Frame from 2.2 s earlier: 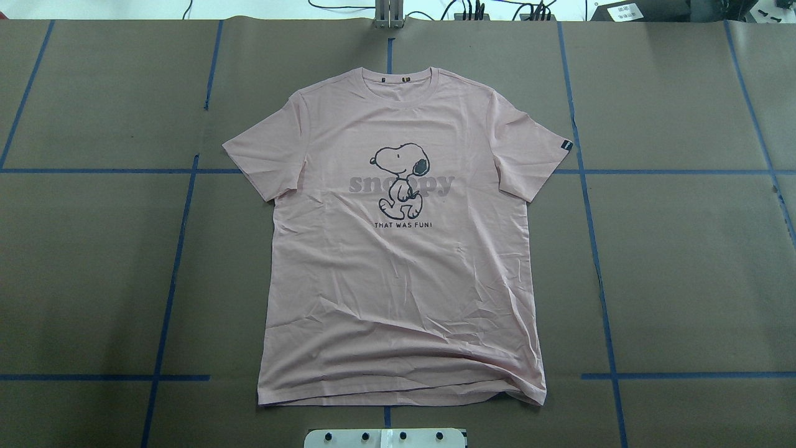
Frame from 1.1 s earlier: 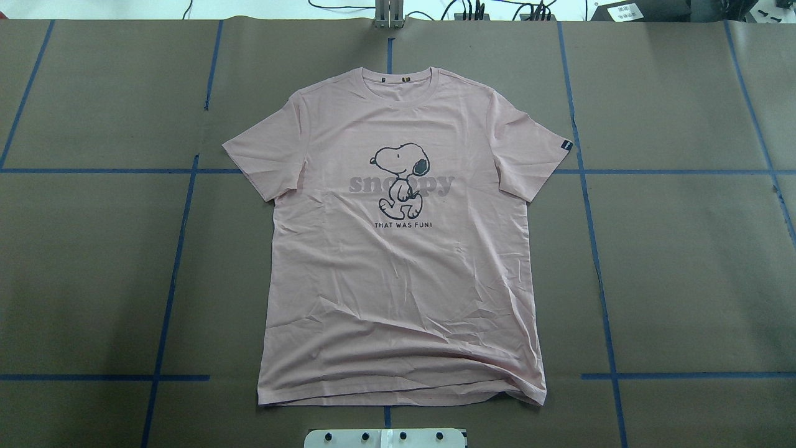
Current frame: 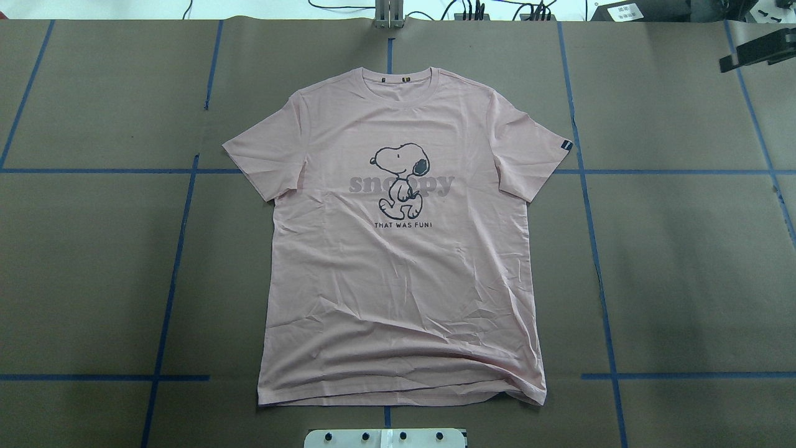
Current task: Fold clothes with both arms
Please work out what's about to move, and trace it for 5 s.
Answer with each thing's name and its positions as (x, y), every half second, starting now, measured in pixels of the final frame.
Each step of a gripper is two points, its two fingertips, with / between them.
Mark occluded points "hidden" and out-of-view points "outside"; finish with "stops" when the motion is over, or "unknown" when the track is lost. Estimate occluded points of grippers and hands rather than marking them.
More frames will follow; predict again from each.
robot's right gripper: (720, 68)/(763, 61) (573, 98)/(614, 97) (551, 120)/(577, 119) (556, 131)/(578, 130) (556, 137)/(578, 136) (555, 140)/(576, 139) (555, 142)/(574, 141) (560, 139)/(561, 139) (518, 129)/(519, 129) (460, 134)/(464, 135) (433, 122)/(465, 123)

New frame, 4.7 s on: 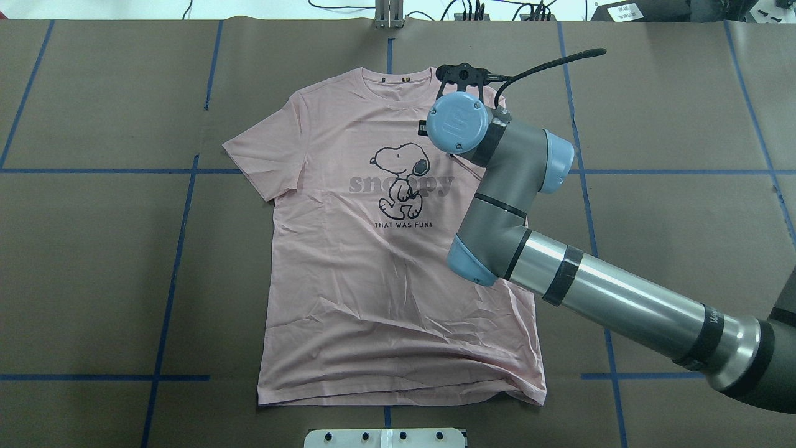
robot's left gripper: outside outside (100, 92)/(138, 98) (194, 127)/(221, 126) (212, 138)/(234, 137) (219, 145)/(236, 144) (229, 144)/(229, 144) (242, 135)/(242, 135) (287, 135)/(288, 135) (332, 144)/(333, 144) (332, 144)/(343, 143)
robot's right gripper: (448, 133)/(460, 135) (442, 111)/(481, 110) (543, 86)/(589, 79) (588, 91)/(633, 80) (590, 91)/(635, 81) (590, 92)/(636, 81) (591, 92)/(636, 82) (591, 92)/(636, 82) (590, 91)/(636, 81) (588, 91)/(633, 80) (575, 98)/(620, 90)

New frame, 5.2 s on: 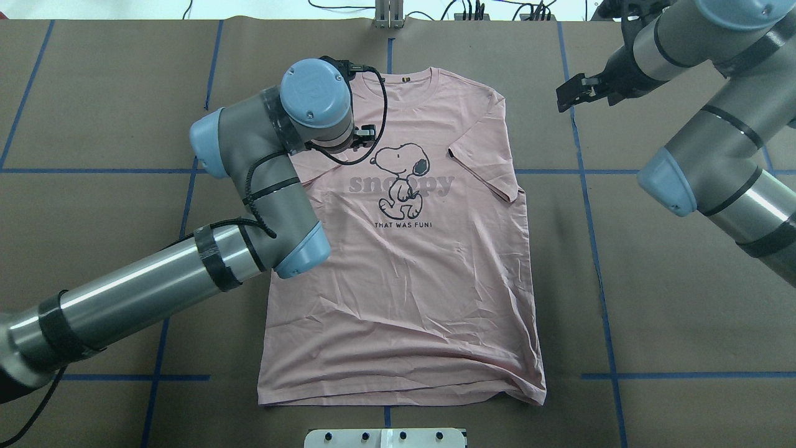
robot's left gripper: (324, 148)/(352, 147) (290, 176)/(339, 176) (280, 272)/(330, 272) (258, 350)/(300, 345) (252, 377)/(277, 374) (256, 394)/(276, 391) (268, 394)/(269, 394) stops
robot's right gripper: (558, 109)/(604, 103) (499, 185)/(547, 189) (503, 309)/(546, 318) (506, 341)/(549, 348) (506, 342)/(549, 349) (506, 342)/(549, 349) (505, 342)/(548, 349) (504, 363)/(540, 371) (520, 377)/(546, 383) (526, 381)/(551, 387) (531, 384)/(541, 386)

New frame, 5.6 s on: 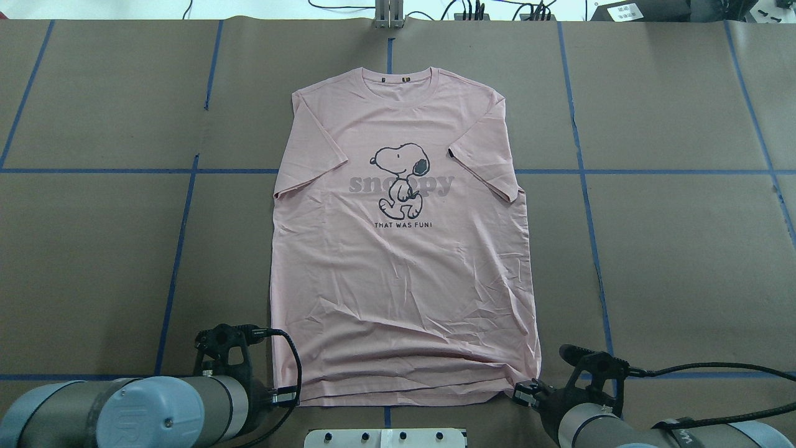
pink Snoopy T-shirt: (403, 244) (401, 247) (400, 250) (398, 225) (397, 213) (397, 208) (397, 204) stops
robot's left gripper: (280, 394)/(281, 394) (252, 403)/(253, 403) (236, 345)/(236, 345) (235, 222)/(235, 222) (245, 161)/(245, 161) (268, 136)/(269, 136) (267, 137)/(268, 137) (266, 138)/(266, 139) (266, 138)/(274, 138) (257, 133)/(295, 137) (250, 182)/(295, 186)
robot's right gripper: (534, 384)/(534, 384) (566, 391)/(566, 391) (590, 364)/(590, 364) (544, 239)/(544, 239) (529, 148)/(529, 148) (504, 116)/(504, 116) (505, 115)/(505, 115) (514, 115)/(514, 115) (516, 115)/(519, 115) (500, 111)/(534, 115) (505, 121)/(551, 123)

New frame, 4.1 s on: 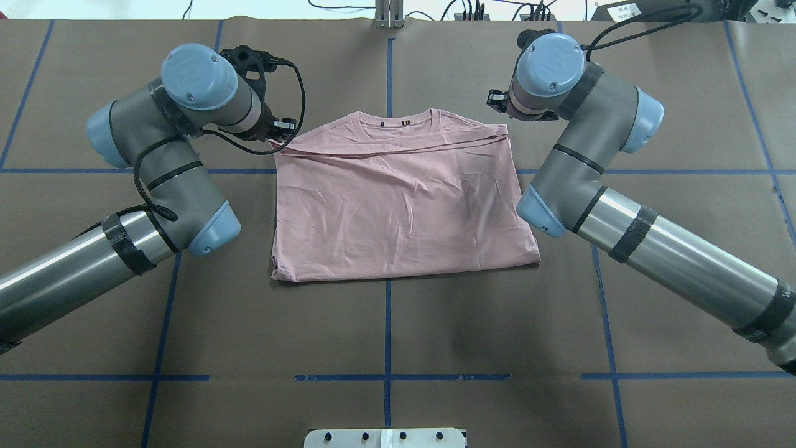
pink Snoopy T-shirt: (400, 199) (400, 199) (400, 199) (400, 199) (400, 199) (400, 199) (393, 196) (362, 183) (332, 170) (306, 159) (297, 156)
robot's left gripper: (265, 137)/(280, 138) (253, 135)/(296, 139) (253, 202)/(298, 203) (273, 250)/(299, 247) (269, 260)/(295, 257) (275, 269)/(297, 267) (283, 270)/(284, 270) (249, 232)/(249, 232) (202, 139)/(202, 139) (197, 84)/(197, 84) (185, 76)/(204, 82)
robot's right gripper: (512, 114)/(521, 116) (501, 114)/(539, 117) (504, 123)/(550, 125) (503, 125)/(549, 127) (504, 126)/(550, 128) (505, 126)/(551, 128) (505, 126)/(551, 128) (504, 127)/(550, 128) (504, 127)/(550, 129) (502, 127)/(547, 129) (478, 128)/(523, 131)

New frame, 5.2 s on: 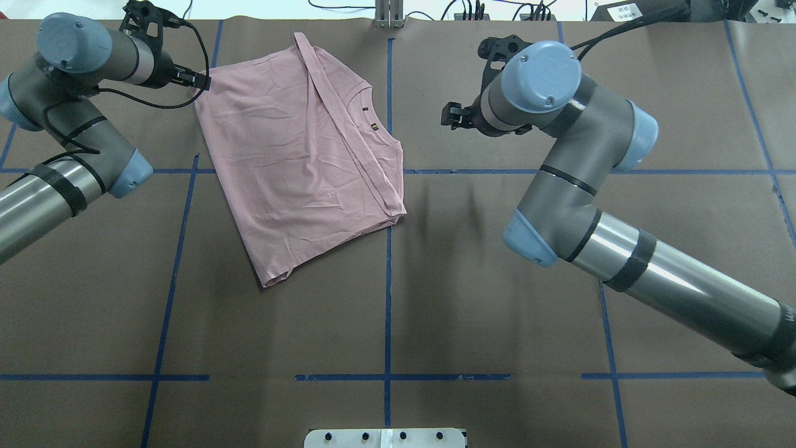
pink Snoopy T-shirt: (297, 156) (297, 156) (297, 156) (297, 156) (297, 156) (297, 156) (310, 162) (355, 193) (386, 218) (392, 225) (394, 228)
robot's left gripper: (175, 74)/(207, 85) (168, 74)/(207, 86) (170, 75)/(208, 88) (170, 76)/(209, 89) (171, 76)/(209, 89) (170, 77)/(209, 89) (171, 77)/(209, 89) (173, 76)/(211, 88) (176, 76)/(214, 88) (186, 88)/(224, 96) (214, 180)/(250, 181)
robot's right gripper: (452, 125)/(494, 131) (396, 132)/(428, 140) (380, 148)/(404, 154) (388, 157)/(405, 159) (390, 161)/(405, 162) (399, 165)/(400, 165) (409, 170)/(409, 170) (450, 235)/(450, 235) (485, 283)/(485, 283) (474, 286)/(499, 285) (467, 292)/(516, 294)

